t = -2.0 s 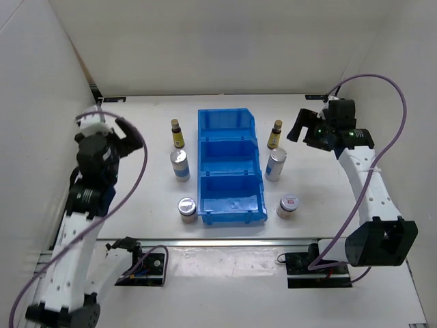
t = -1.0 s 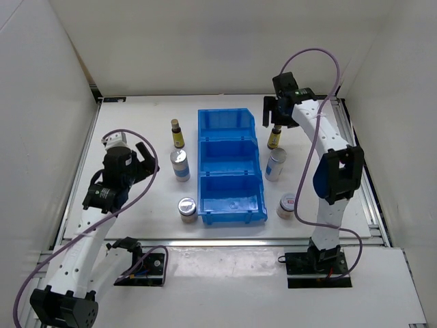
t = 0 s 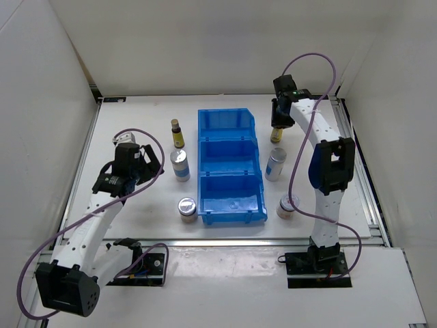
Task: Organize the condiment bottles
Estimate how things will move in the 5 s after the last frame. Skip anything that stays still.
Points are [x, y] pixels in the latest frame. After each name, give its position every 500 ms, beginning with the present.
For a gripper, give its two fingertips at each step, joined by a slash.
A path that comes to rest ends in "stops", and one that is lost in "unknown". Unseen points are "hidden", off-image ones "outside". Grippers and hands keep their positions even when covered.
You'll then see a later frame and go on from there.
yellow-label brown bottle: [278, 130] [266, 106] [241, 108] [241, 120] [241, 125] stops
yellow-label brown bottle: [178, 134] [178, 134] [178, 134] [178, 134] [178, 134] [178, 134] [178, 134] [178, 134] [179, 129] [189, 115] [207, 113]
robot's left gripper: [139, 176]/[160, 167] [140, 176]/[161, 167] [140, 176]/[161, 167] [140, 176]/[161, 167] [142, 180]/[163, 171] [138, 127]/[161, 118] [162, 123]/[180, 118] [169, 126]/[183, 124] [176, 124]/[183, 124] [173, 84]/[181, 83] [208, 104]/[215, 105]
robot's right gripper: [277, 127]/[284, 127] [265, 104]/[272, 103] [240, 108]/[247, 107] [242, 121]/[248, 120] [235, 128]/[254, 124] [246, 106]/[270, 102] [255, 134]/[279, 131] [257, 142]/[281, 139] [258, 147]/[283, 144] [260, 150]/[284, 147] [263, 154]/[287, 151]

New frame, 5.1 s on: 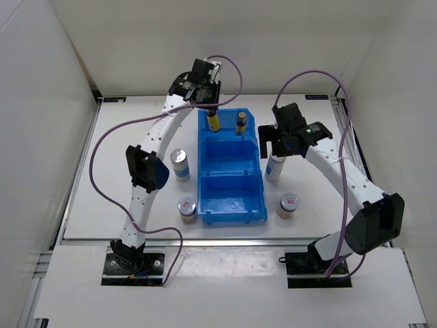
blue-label shaker with silver lid: [275, 165] [275, 165] [275, 165] [275, 165] [274, 162] [261, 152] [246, 156] [245, 161] stops
blue-label shaker with silver lid: [180, 165] [180, 165] [180, 165] [180, 165] [180, 165] [180, 165] [180, 165] [180, 165] [180, 165] [181, 158] [190, 134]
robot's left gripper: [210, 106]/[217, 107] [210, 117]/[217, 118] [205, 117]/[224, 121] [197, 109]/[217, 112] [149, 118]/[173, 115] [142, 145]/[165, 142] [142, 148]/[166, 144] [158, 153]/[180, 153] [164, 151]/[186, 153] [170, 158]/[185, 159] [183, 117]/[200, 120]
robot's right gripper: [263, 154]/[288, 152] [264, 155]/[288, 152] [268, 155]/[293, 154] [267, 159]/[291, 158] [271, 159]/[286, 159] [248, 147]/[264, 144] [239, 161]/[253, 157] [234, 162]/[255, 156] [246, 145]/[271, 140] [247, 152]/[272, 146] [249, 153]/[274, 147]

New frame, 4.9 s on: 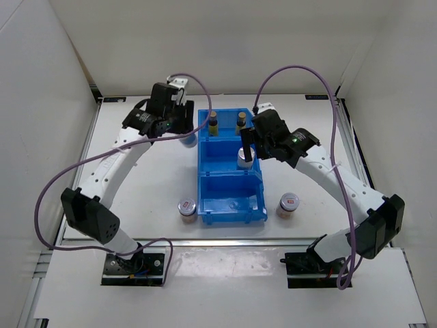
blue-label shaker with silver lid: [185, 133] [208, 138] [214, 147] [213, 163] [210, 163] [210, 163] [210, 163] [209, 163] [214, 162] stops
robot's left gripper: [176, 125]/[193, 127] [203, 128]/[218, 133] [209, 131]/[226, 138] [209, 127]/[227, 134] [200, 135]/[218, 143] [198, 153]/[216, 162] [201, 151]/[219, 161] [196, 152]/[215, 164] [202, 151]/[220, 163] [206, 155]/[223, 166] [208, 158]/[223, 168]
robot's right gripper: [248, 153]/[273, 147] [252, 154]/[278, 148] [262, 161]/[288, 157] [267, 174]/[293, 172] [269, 177]/[295, 175] [268, 178]/[294, 176] [268, 178]/[294, 176] [271, 175]/[298, 174] [276, 175]/[303, 175] stops

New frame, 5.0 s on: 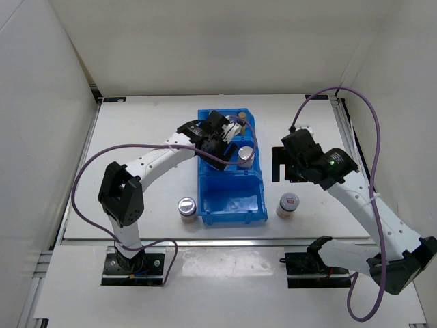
blue-label shaker with silver lid: [216, 161] [213, 157] [210, 151] stops
short spice jar with silver lid: [287, 206] [287, 206] [287, 206] [287, 206] [287, 206] [287, 206] [289, 203] [274, 179] [252, 187] [246, 189] [243, 190]
robot's left gripper: [208, 158]/[223, 168] [199, 147]/[215, 155] [200, 135]/[217, 143] [194, 133]/[212, 140] [150, 141]/[174, 140] [143, 161]/[166, 158] [144, 161]/[167, 159] [144, 161]/[167, 159] [141, 161]/[164, 158] [147, 164]/[170, 162] [167, 187]/[189, 188]
robot's right gripper: [276, 175]/[303, 174] [276, 175]/[303, 174] [277, 175]/[305, 174] [277, 176]/[304, 175] [278, 192]/[304, 193] [275, 203]/[298, 210] [279, 202]/[296, 207] [261, 177]/[279, 178] [244, 191]/[260, 188] [237, 192]/[257, 187] [244, 175]/[270, 171]

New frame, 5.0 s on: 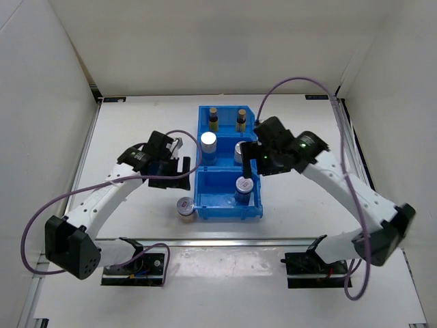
short spice jar with silver lid: [186, 210] [186, 210] [186, 210] [186, 209] [185, 208] [186, 207] [183, 208] [181, 209] [180, 210] [180, 210] [176, 194]
robot's left gripper: [167, 187]/[189, 188] [173, 195]/[195, 197] [168, 203]/[191, 201] [169, 212]/[191, 206] [167, 209]/[189, 202] [162, 199]/[183, 190] [155, 198]/[177, 191] [163, 200]/[184, 193] [165, 216]/[186, 209] [172, 209]/[187, 203] [167, 193]/[183, 189]
robot's right gripper: [244, 175]/[270, 171] [251, 172]/[277, 169] [252, 175]/[278, 171] [253, 174]/[279, 171] [254, 174]/[280, 170] [255, 173]/[281, 170] [256, 173]/[282, 169] [256, 174]/[283, 170] [261, 173]/[288, 169] [264, 174]/[291, 170] [266, 175]/[293, 170]

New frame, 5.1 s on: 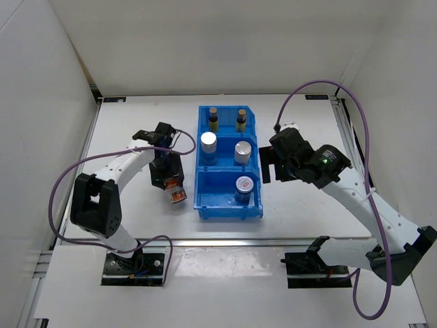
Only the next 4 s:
short spice jar with silver lid: [175, 189] [171, 181] [180, 172] [205, 181] [211, 189] [217, 189] stops
robot's left gripper: [166, 189]/[182, 185] [158, 179]/[174, 176] [166, 164]/[184, 165] [200, 171]/[214, 180] [205, 180]/[217, 191] [212, 178]/[223, 189] [212, 177]/[222, 186] [208, 167]/[226, 183] [174, 138]/[201, 146]

